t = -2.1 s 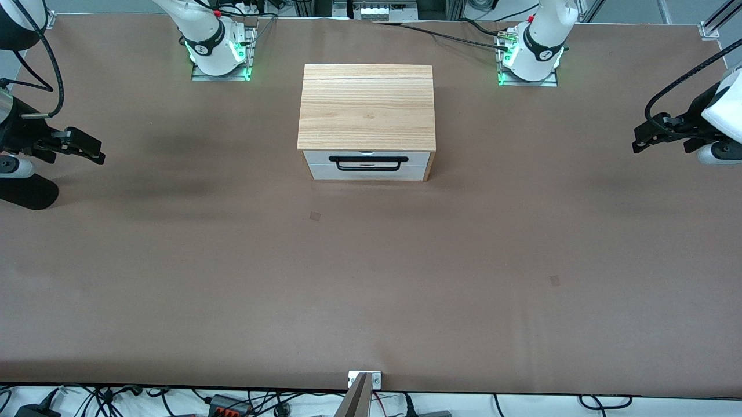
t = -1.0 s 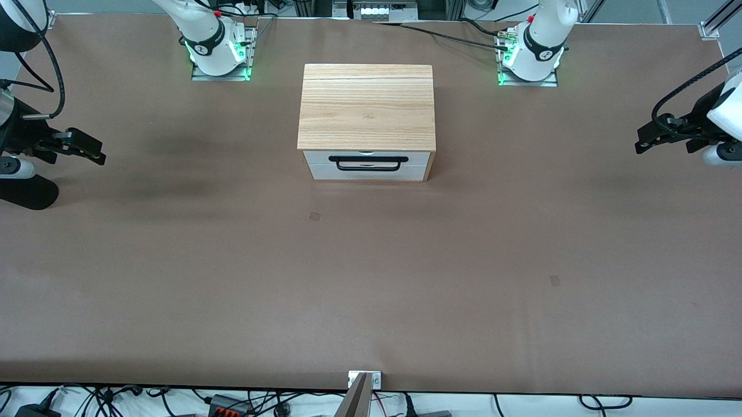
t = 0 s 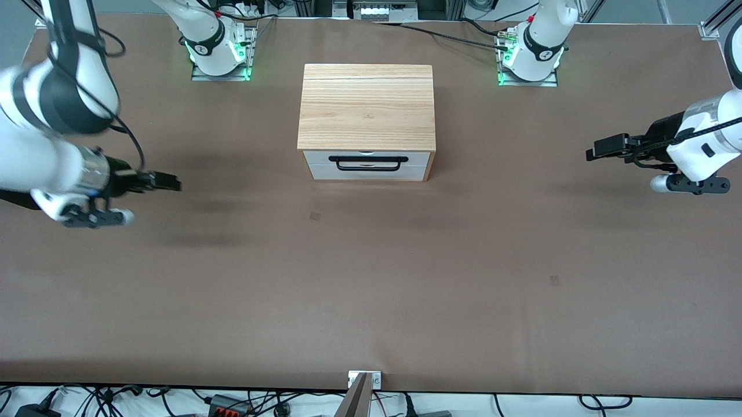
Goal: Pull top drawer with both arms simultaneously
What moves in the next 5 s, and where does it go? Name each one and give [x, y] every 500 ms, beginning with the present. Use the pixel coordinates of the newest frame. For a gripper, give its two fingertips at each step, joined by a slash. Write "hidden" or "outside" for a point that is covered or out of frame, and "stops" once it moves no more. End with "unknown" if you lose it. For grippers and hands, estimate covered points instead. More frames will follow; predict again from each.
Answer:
robot's left gripper: [588, 156]/[623, 159] [549, 159]/[576, 164] [507, 193]/[519, 203] [480, 193]/[485, 209] [454, 185]/[451, 200] [430, 185]/[426, 197] [411, 173]/[406, 184] [405, 164]/[400, 174] [399, 162]/[396, 169] stops
robot's right gripper: [143, 188]/[176, 186] [234, 199]/[259, 197] [289, 194]/[303, 184] [326, 189]/[324, 172] [347, 172]/[343, 157] [351, 166]/[350, 160] stops

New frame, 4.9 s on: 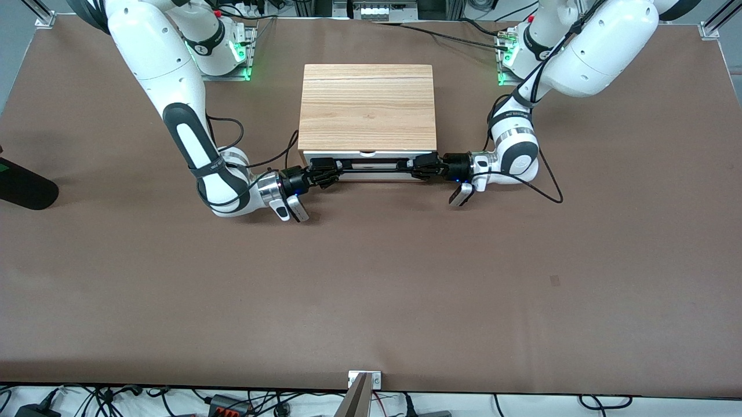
wooden drawer with white front and black handle: [368, 119] [369, 123] [369, 136] [369, 146] [369, 153] stops
robot's left gripper: [396, 166]/[396, 169] [398, 168]/[397, 170] [400, 180]/[399, 182] [401, 194]/[400, 197] [402, 202]/[401, 205] [402, 204]/[402, 207] [408, 206]/[407, 213] [414, 210]/[412, 217] [442, 221]/[441, 228] [463, 212]/[466, 219] [492, 195]/[503, 203]
robot's right gripper: [353, 166]/[353, 163] [355, 169]/[354, 166] [357, 182]/[356, 179] [358, 197]/[357, 194] [359, 206]/[358, 203] [357, 212]/[356, 205] [341, 229]/[338, 214] [294, 241]/[298, 227] [238, 238]/[250, 229] [207, 222]/[227, 225] [134, 209]/[167, 213]

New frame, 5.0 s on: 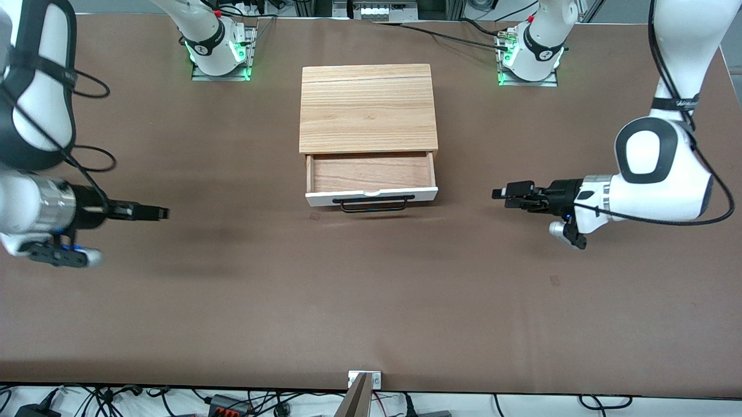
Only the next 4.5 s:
robot's left gripper: [492, 194]/[504, 203] [534, 171]/[558, 182] [577, 147]/[615, 157] [619, 148]/[666, 151] [641, 161]/[690, 159] [636, 158]/[683, 156] [638, 149]/[685, 145] [635, 148]/[682, 145] [633, 148]/[679, 145] [622, 147]/[665, 145]
robot's right gripper: [131, 208]/[164, 213] [51, 184]/[94, 190] [32, 174]/[78, 179] [52, 154]/[95, 158] [53, 148]/[96, 151] [54, 147]/[98, 149] stops

